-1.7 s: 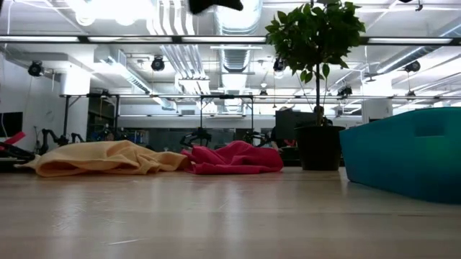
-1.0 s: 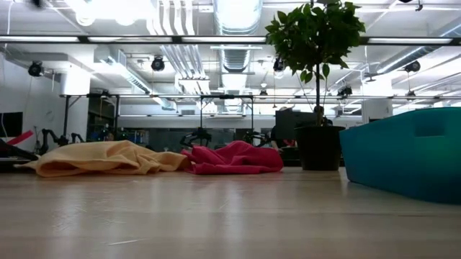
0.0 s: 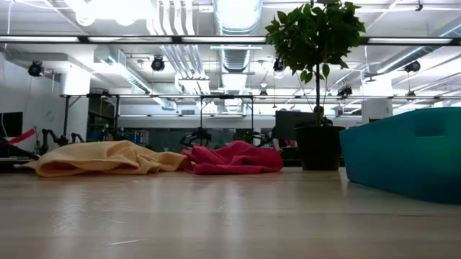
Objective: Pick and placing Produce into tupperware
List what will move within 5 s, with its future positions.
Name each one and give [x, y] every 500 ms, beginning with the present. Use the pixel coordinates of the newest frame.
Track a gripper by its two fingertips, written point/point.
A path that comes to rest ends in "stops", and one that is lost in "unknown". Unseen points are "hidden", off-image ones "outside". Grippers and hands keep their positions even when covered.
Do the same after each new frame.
green lime: hidden hidden hidden hidden hidden [154, 111] [262, 55] [322, 54] [363, 70] [400, 125] hidden
robot's left gripper: outside outside outside outside outside [115, 121]/[138, 118] [276, 61]/[294, 48] [316, 51]/[333, 33] [385, 65]/[410, 44] [387, 80]/[420, 54] [388, 55]/[421, 22]

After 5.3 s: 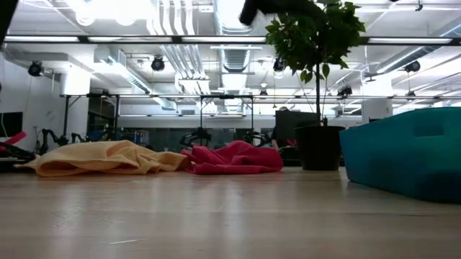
robot's left gripper: [326, 13]/outside outside outside outside outside outside outside outside outside outside outside

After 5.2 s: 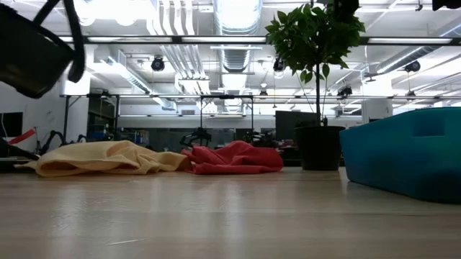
red round fruit: hidden hidden hidden hidden [326, 40] [384, 82] [382, 114] [371, 140] stops
robot's left gripper: outside outside [124, 122]/[143, 102] [282, 65]/[302, 39] [326, 53]/[346, 30] [383, 92]/[412, 74] [383, 121]/[412, 107] [384, 117]/[422, 100] outside outside outside

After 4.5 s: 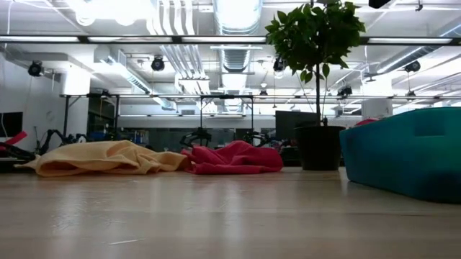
robot's left gripper: outside outside outside outside [116, 24]/[116, 24] [114, 58]/[114, 58] [114, 67]/[114, 67] [116, 78]/[116, 78] [118, 83]/[118, 83] [119, 85]/[119, 85] [116, 82]/[116, 82]
robot's right gripper: outside outside outside outside outside outside outside/[307, 3] [334, 37]/[334, 37] [339, 37]/[339, 37] [351, 46]/[351, 46] [356, 74]/[356, 74]

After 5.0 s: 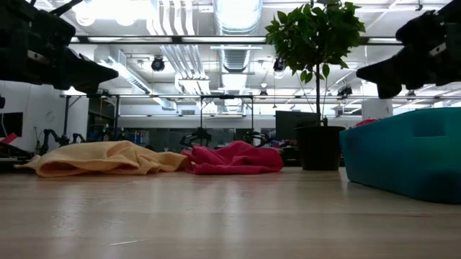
robot's left gripper: [116, 82]/[116, 82] [114, 75]/[114, 75] [110, 70]/[110, 70] [110, 70]/[110, 70] [111, 76]/[111, 76] stops
robot's right gripper: [356, 74]/[356, 74] [359, 68]/[359, 68] [364, 64]/[364, 64] stops

